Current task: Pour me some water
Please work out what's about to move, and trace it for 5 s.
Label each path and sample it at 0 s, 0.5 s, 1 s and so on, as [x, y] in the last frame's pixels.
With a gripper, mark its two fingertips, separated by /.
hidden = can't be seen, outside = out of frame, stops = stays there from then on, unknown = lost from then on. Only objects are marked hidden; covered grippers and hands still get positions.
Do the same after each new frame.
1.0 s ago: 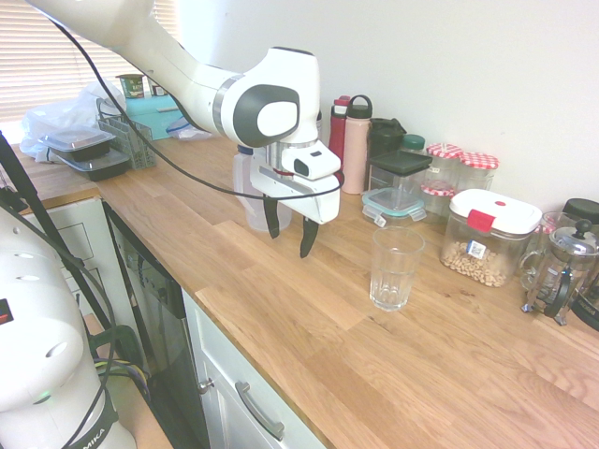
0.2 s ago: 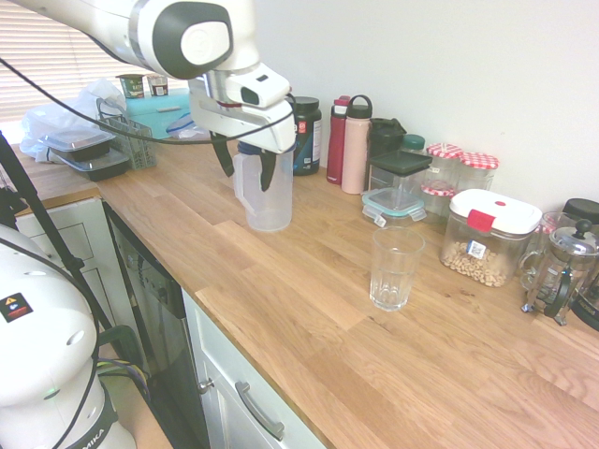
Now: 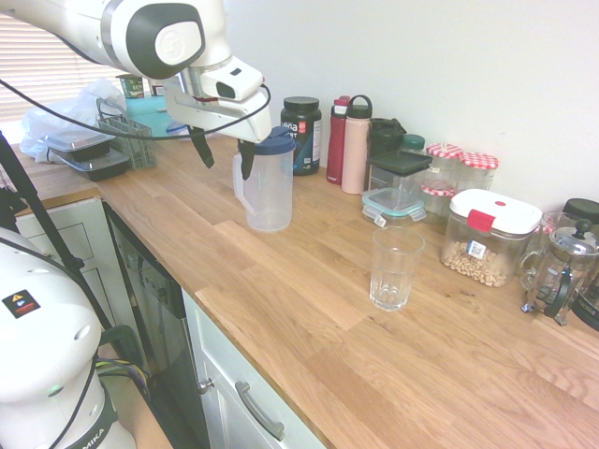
clear plastic pitcher with blue lid: [266, 180] [266, 180] [266, 180] [270, 179] [270, 179] [284, 185] [298, 192] [350, 227] [423, 278] [454, 288] [453, 261]
gripper: [245, 173]/[211, 163] [250, 178]/[221, 170] [262, 180]/[238, 172] [257, 177]/[245, 173] [251, 175]/[249, 175] [247, 156]/[244, 155] [271, 167]/[266, 166] [319, 235]/[312, 233] [435, 258]/[426, 257] [469, 248]/[462, 249] [460, 206]/[454, 208]

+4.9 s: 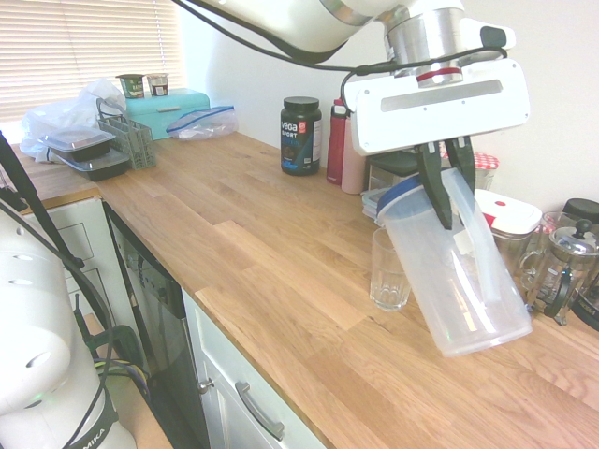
clear plastic pitcher with blue lid: [453, 262] [451, 256] [449, 251] [451, 248] [469, 250] [438, 249] [334, 214] [265, 171] [256, 152] [256, 162] [254, 173]
gripper: [459, 211]/[453, 212] [479, 200]/[473, 202] [461, 218]/[455, 219] [450, 204]/[443, 205] [456, 230]/[448, 229] [438, 226]/[430, 224] [291, 205]/[285, 203] [238, 166]/[235, 165] [233, 149]/[230, 148] [235, 156]/[233, 155] [231, 169]/[229, 168]

